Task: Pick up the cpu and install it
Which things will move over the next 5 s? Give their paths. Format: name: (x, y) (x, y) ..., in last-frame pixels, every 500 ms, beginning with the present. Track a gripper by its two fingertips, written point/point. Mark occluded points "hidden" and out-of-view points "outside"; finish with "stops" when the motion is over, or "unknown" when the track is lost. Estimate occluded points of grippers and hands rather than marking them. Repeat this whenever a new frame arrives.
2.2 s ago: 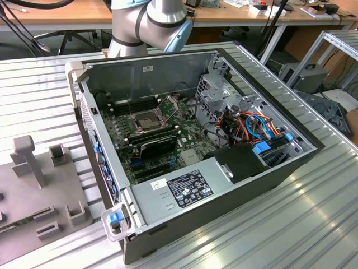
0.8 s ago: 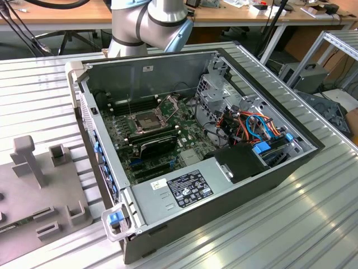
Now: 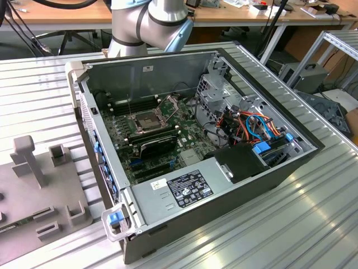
silver square CPU chip: hidden hidden hidden hidden hidden hidden hidden (1, 120) (4, 119) (8, 119) (13, 118)
gripper: outside outside outside outside (3, 126)/outside (9, 125)/outside (13, 124)/outside (18, 123)/outside (23, 122)/outside (30, 120)/outside (35, 119)/outside

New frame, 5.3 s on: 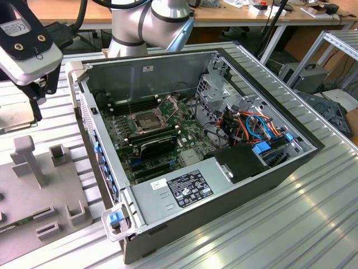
silver square CPU chip: (16, 117) (21, 116) (28, 115) (35, 114) (40, 113) (45, 112) (51, 111) (57, 110) (62, 109) (68, 108) (74, 107)
gripper: (39, 119)/(2, 127) (44, 118)/(8, 126) (50, 116)/(15, 125) (55, 115)/(20, 123) (60, 114)/(26, 122) (65, 113)/(32, 121) (70, 112)/(37, 120) (74, 111)/(42, 119) (79, 110)/(48, 118) (85, 109)/(54, 116) (91, 108)/(61, 115)

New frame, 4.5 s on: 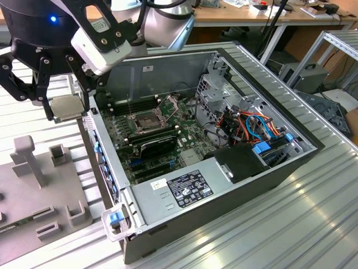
silver square CPU chip: (68, 108) (74, 107) (80, 105) (86, 104) (91, 103) (96, 102) (100, 102) (104, 101) (108, 100) (112, 100) (117, 99)
gripper: (85, 109)/(54, 116) (91, 108)/(61, 115) (97, 107)/(68, 114) (101, 106)/(72, 113) (106, 105)/(78, 112) (110, 104)/(82, 111) (114, 103)/(86, 110) (117, 103)/(90, 109) (122, 102)/(95, 108) (125, 101)/(99, 107) (129, 100)/(103, 106)

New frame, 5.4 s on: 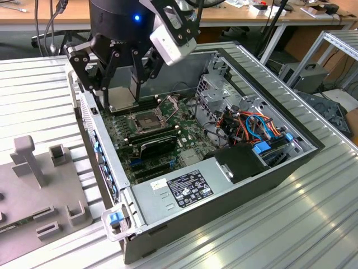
silver square CPU chip: (121, 98) (126, 97) (132, 96) (136, 96) (139, 95) (145, 94) (150, 93) (153, 93) (158, 92) (163, 91) (168, 90)
gripper: (132, 100)/(107, 106) (137, 98)/(113, 105) (142, 98)/(117, 104) (146, 97)/(122, 102) (150, 96)/(127, 102) (154, 95)/(131, 101) (158, 94)/(135, 100) (162, 93)/(140, 99) (167, 93)/(145, 98) (171, 92)/(150, 97) (175, 91)/(155, 96)

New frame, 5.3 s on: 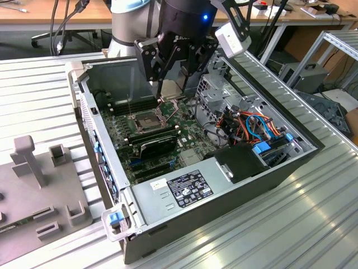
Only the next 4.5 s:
silver square CPU chip: (171, 90) (175, 89) (180, 88) (184, 88) (186, 88) (187, 88) (188, 88) stops
gripper: (178, 90)/(157, 95) (182, 90)/(162, 95) (185, 89)/(166, 94) (190, 88)/(171, 93) (194, 87)/(175, 92) (195, 87)/(176, 92) stops

